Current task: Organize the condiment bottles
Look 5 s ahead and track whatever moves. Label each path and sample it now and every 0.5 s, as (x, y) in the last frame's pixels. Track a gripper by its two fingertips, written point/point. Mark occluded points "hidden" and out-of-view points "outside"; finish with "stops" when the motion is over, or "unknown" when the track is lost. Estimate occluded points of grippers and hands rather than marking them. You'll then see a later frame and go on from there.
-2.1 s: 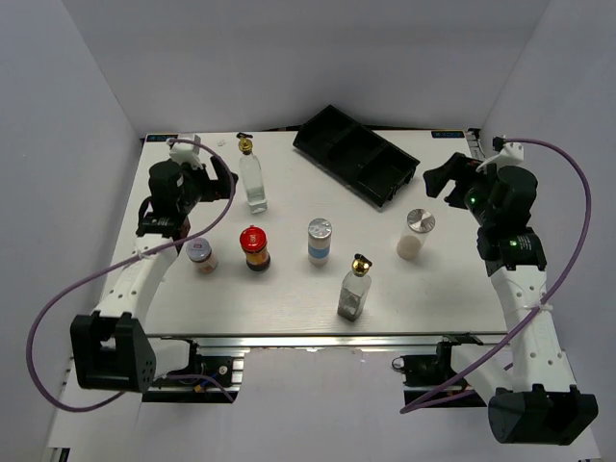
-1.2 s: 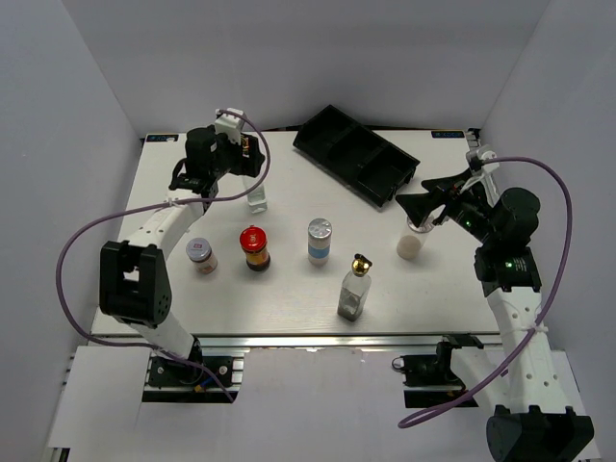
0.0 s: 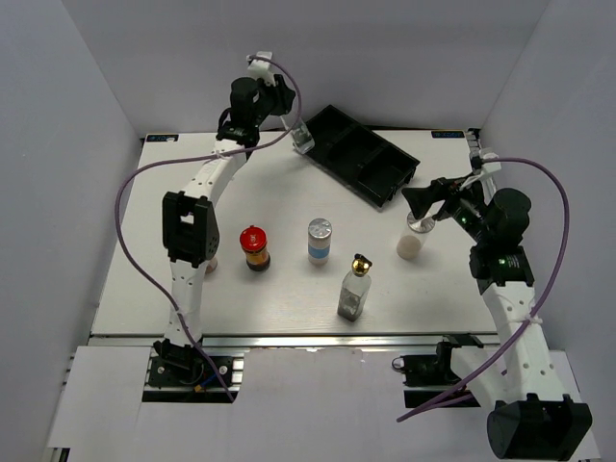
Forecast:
clear glass bottle with gold spout: (292, 121) (308, 94) (312, 122) (310, 125) stops
robot's left gripper: (283, 91)/(295, 92) (294, 64)/(307, 65) (305, 89)/(317, 90) (304, 92)/(316, 94) (302, 90)/(319, 93) (296, 87)/(324, 92) (286, 72)/(317, 77) (206, 133)/(240, 125) (181, 183)/(215, 167) (175, 187)/(209, 172) (168, 188)/(203, 172)
robot's right gripper: (404, 188)/(431, 181) (413, 184)/(443, 181) (413, 185)/(442, 183) (411, 187)/(439, 185) (411, 188)/(439, 186) (409, 192)/(438, 189) (405, 185)/(433, 178) (379, 241)/(393, 213) (351, 281)/(360, 252) (347, 283)/(360, 257) (349, 270)/(354, 259)

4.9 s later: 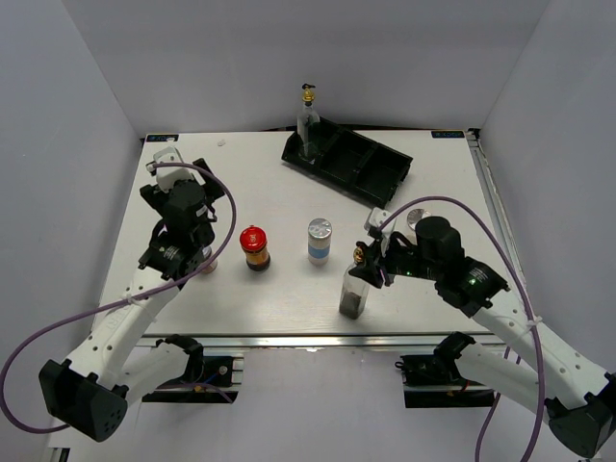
gold-spout glass bottle with dark contents: (355, 286) (365, 251) (370, 132) (349, 100) (341, 97) (335, 98) (331, 101) (328, 104) (324, 111) stops
robot's left gripper: (169, 188)/(203, 172) (166, 188)/(200, 171) (165, 187)/(197, 170) (159, 188)/(189, 171) (165, 189)/(195, 174) (172, 188)/(202, 176) stops
robot's right gripper: (348, 270)/(353, 259) (357, 231)/(366, 222) (369, 107)/(380, 103) (349, 72)/(359, 69) (342, 64)/(352, 61) (325, 72)/(335, 69) (322, 81)/(332, 77) (322, 84)/(331, 80) (320, 87)/(330, 83) (316, 98)/(334, 90) (319, 91)/(339, 82)

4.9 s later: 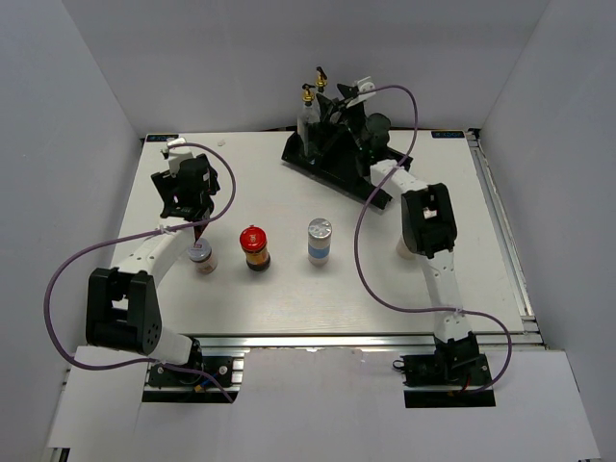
blue-label shaker: (320, 242) (320, 242) (320, 242) (320, 242) (320, 240) (328, 199) (347, 150) (352, 139) stops
robot's left gripper: (170, 190)/(200, 178) (171, 181)/(201, 168) (173, 189)/(201, 173) (178, 213)/(203, 193) (178, 229)/(204, 208) (177, 228)/(202, 208) (180, 210)/(205, 190) (182, 201)/(207, 182) (184, 201)/(209, 182) (180, 210)/(206, 189) (186, 211)/(212, 191)
robot's right gripper: (318, 93)/(338, 84) (325, 105)/(346, 95) (338, 130)/(364, 116) (306, 220)/(328, 201) (311, 238)/(332, 220) (316, 216)/(333, 203) (351, 125)/(371, 119) (347, 139)/(365, 135) (342, 130)/(367, 122) (393, 166)/(425, 166) (405, 220)/(430, 221)

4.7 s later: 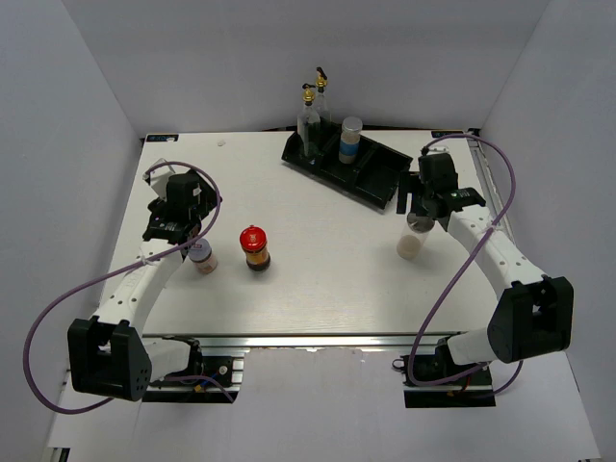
silver-lid shaker with beige powder: (415, 234) (394, 223) (359, 180) (344, 150) stops
red-lid sauce jar: (255, 248) (255, 248) (255, 248) (255, 248) (255, 248) (255, 248) (255, 248) (265, 246) (323, 210) (391, 157) (386, 156)
robot's left gripper: (184, 213)/(210, 193) (187, 210)/(212, 190) (187, 209)/(212, 188) (187, 208)/(212, 188) (187, 207)/(212, 187) (185, 213)/(210, 192) (170, 240)/(194, 216) (167, 247)/(191, 223) (187, 226)/(211, 205) (203, 205)/(228, 188) (189, 225)/(217, 207)
robot's right gripper: (403, 206)/(435, 207) (402, 222)/(429, 223) (334, 151)/(357, 142) (329, 137)/(351, 129) (333, 141)/(359, 133) (318, 147)/(344, 127) (246, 244)/(257, 215) (248, 253)/(260, 232) (328, 185)/(349, 173) (380, 155)/(403, 151) (376, 153)/(399, 149)

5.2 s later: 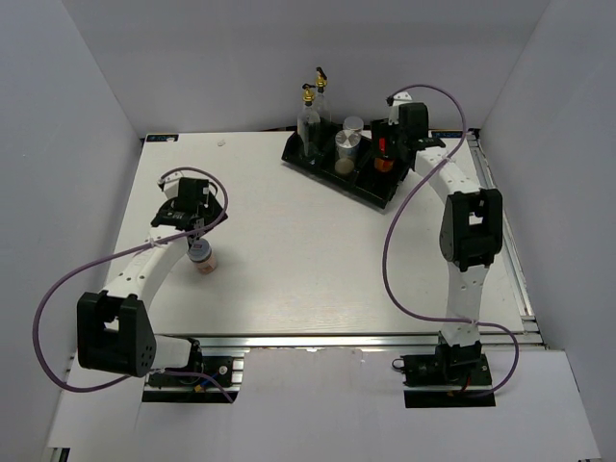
small white-lid jar: (201, 256) (201, 256) (211, 250) (265, 219) (318, 188) (357, 173) (371, 175) stops
robot's left gripper: (189, 234)/(216, 217) (183, 251)/(211, 234) (182, 256)/(210, 239) (193, 253)/(215, 242) (296, 171)/(320, 174) (351, 162)/(372, 170) (361, 157)/(382, 162) (362, 164)/(382, 168) (360, 163)/(386, 169) (366, 156)/(394, 163) (219, 194)/(249, 183)
robot's right gripper: (374, 148)/(400, 144) (374, 128)/(402, 120) (389, 145)/(420, 138) (400, 157)/(432, 153) (463, 163)/(495, 174) (453, 166)/(484, 172) (449, 166)/(479, 171) (441, 168)/(468, 173) (438, 170)/(465, 175) (438, 172)/(465, 177) (451, 168)/(480, 177)

